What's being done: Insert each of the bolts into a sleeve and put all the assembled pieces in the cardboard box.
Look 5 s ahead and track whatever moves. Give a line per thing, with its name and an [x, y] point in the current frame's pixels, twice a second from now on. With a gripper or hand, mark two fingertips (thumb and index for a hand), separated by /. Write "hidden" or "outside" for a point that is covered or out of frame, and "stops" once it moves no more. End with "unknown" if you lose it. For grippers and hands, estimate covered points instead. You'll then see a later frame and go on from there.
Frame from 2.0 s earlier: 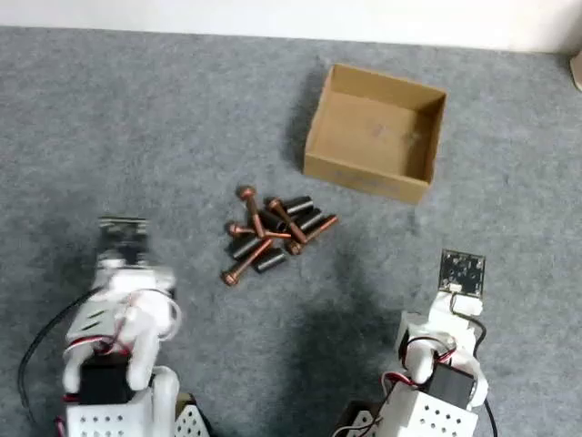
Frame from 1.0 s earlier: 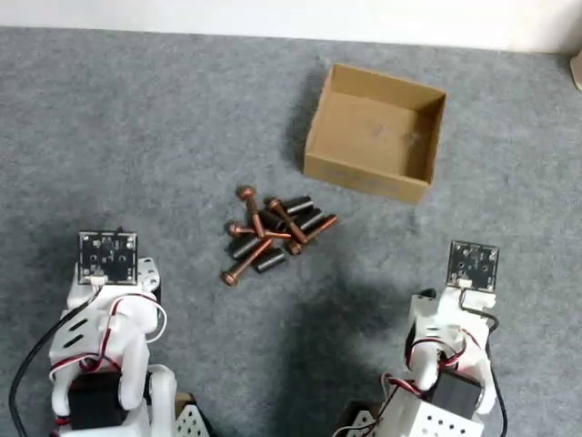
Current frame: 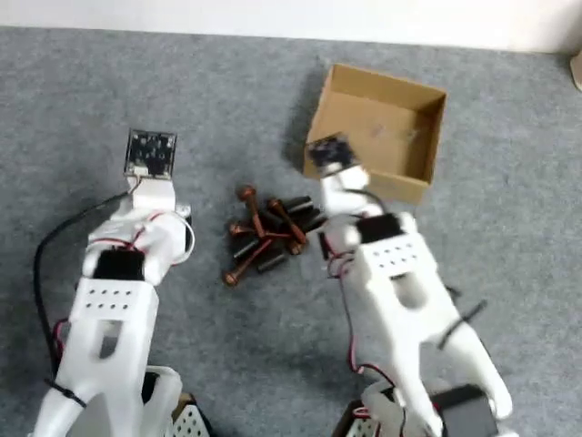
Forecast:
left gripper: [163, 208]/[170, 209] [159, 216]/[167, 217] [153, 216]/[160, 217] [154, 217]/[161, 218] [156, 217]/[163, 218] [158, 220]/[165, 221] stops
right gripper: [324, 230]/[332, 228] [292, 231]/[310, 231] [297, 224]/[318, 233] [314, 217]/[332, 233] [318, 213]/[336, 232] [306, 212]/[324, 231] [300, 212]/[318, 231] [306, 210]/[322, 231] [307, 209]/[323, 230] [304, 209]/[318, 229] [301, 210]/[315, 228]

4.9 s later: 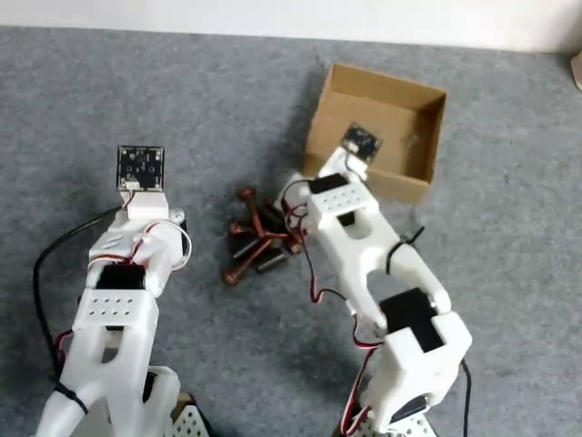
copper bolt: [313, 234] [314, 235] [315, 236] [318, 238] [322, 243] stops
left gripper: [158, 221]/[166, 222] [158, 221]/[166, 222] [158, 221]/[166, 222] [158, 221]/[166, 222] [165, 222]/[173, 223] [187, 213]/[201, 215] [219, 201]/[243, 200] [233, 204]/[250, 203] [247, 207]/[258, 206] [243, 206]/[254, 207] [236, 207]/[247, 210]
right gripper: [301, 209]/[315, 228] [301, 211]/[315, 229] [303, 212]/[315, 229] [308, 212]/[318, 228] [330, 202]/[341, 215] [350, 202]/[363, 211] [345, 204]/[358, 212] [344, 202]/[358, 210] [344, 200]/[358, 208] [341, 199]/[357, 205] [339, 198]/[356, 202]

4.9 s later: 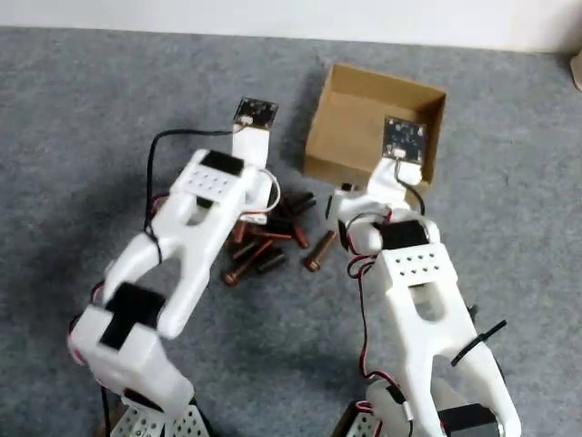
black sleeve: [347, 198] [347, 197] [335, 205] [319, 215] [303, 226] [294, 233] [294, 233] [295, 234] [297, 233] stops
copper bolt: [243, 216] hidden [213, 202] [238, 191] [262, 180] [278, 173] [279, 174] [282, 180] [288, 195] [293, 205] [297, 214]
left gripper: [239, 206]/[250, 208] [223, 213]/[234, 216] [207, 194]/[220, 197] [231, 183]/[247, 185] [254, 172]/[274, 173] [269, 165]/[291, 166] [271, 167]/[293, 166] [275, 173]/[296, 172] [279, 188]/[302, 187] [279, 194]/[308, 196] [277, 195]/[316, 202]
right gripper: [339, 198]/[356, 202] [339, 198]/[356, 201] [326, 207]/[344, 208] [310, 219]/[328, 216] [294, 230]/[312, 224] [285, 238]/[303, 229] [285, 238]/[303, 229] [286, 238]/[304, 229] [288, 238]/[306, 229] stops

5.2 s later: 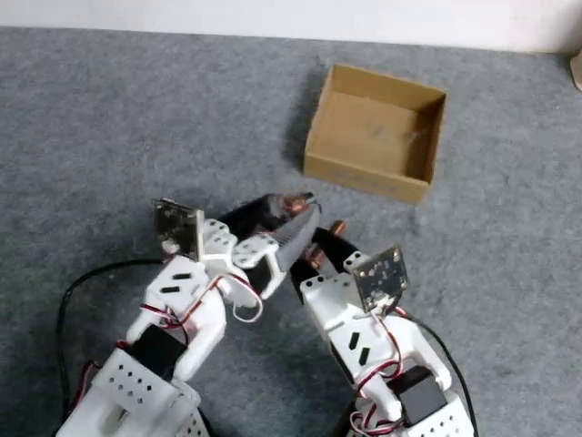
black sleeve: [301, 230] [302, 230] [302, 229] [304, 228] [335, 209] [354, 187] [366, 167] [378, 147] [387, 137] hidden hidden
copper bolt: [298, 218] [301, 223] [302, 224] [304, 224] [335, 207] [354, 186] [366, 167] [378, 148] [387, 137] hidden hidden
left gripper: [276, 195]/[319, 204] [279, 182]/[330, 194] [263, 189]/[294, 196] [224, 211]/[232, 209] [211, 227]/[221, 228] [202, 224]/[212, 225] stops
right gripper: [293, 236]/[310, 229] [294, 234]/[311, 227] [294, 233]/[312, 226] [295, 231]/[313, 224] [326, 213]/[345, 210] [344, 190]/[364, 189] [357, 170]/[375, 170] [370, 150]/[386, 151] [379, 139]/[396, 140] [380, 140]/[404, 142] [380, 144]/[405, 151]
hand on the right: outside outside outside outside outside outside outside outside [453, 434]/[507, 406] [457, 435]/[506, 422] outside

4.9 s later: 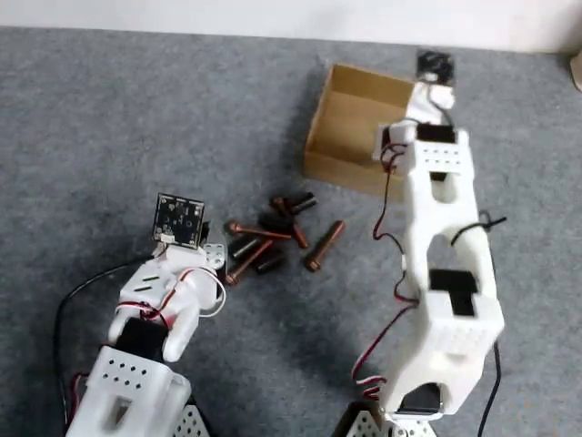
right gripper: [385, 139]/[410, 144] [359, 164]/[383, 178] [312, 212]/[333, 226] [294, 216]/[314, 233] [290, 210]/[308, 230] [289, 206]/[306, 226] [292, 203]/[307, 224] [295, 200]/[309, 222] [296, 197]/[309, 220] [296, 194]/[310, 216] [301, 188]/[314, 211]

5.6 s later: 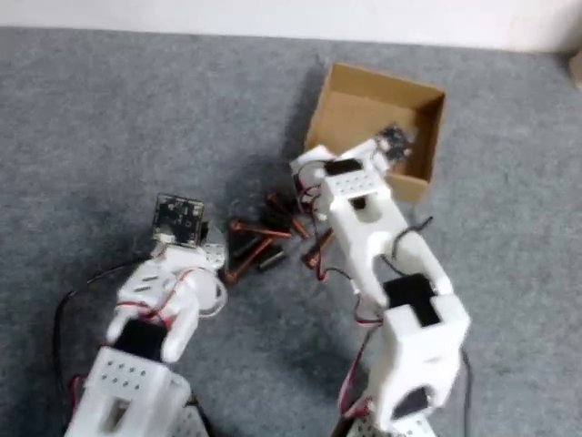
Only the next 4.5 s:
right gripper: [306, 182]/[319, 206] [304, 187]/[315, 210] [302, 190]/[314, 213] [301, 192]/[313, 214] [299, 193]/[311, 213] [297, 194]/[308, 212] [297, 195]/[307, 211] [300, 195]/[310, 211] [324, 192]/[334, 206] [371, 183]/[382, 197]

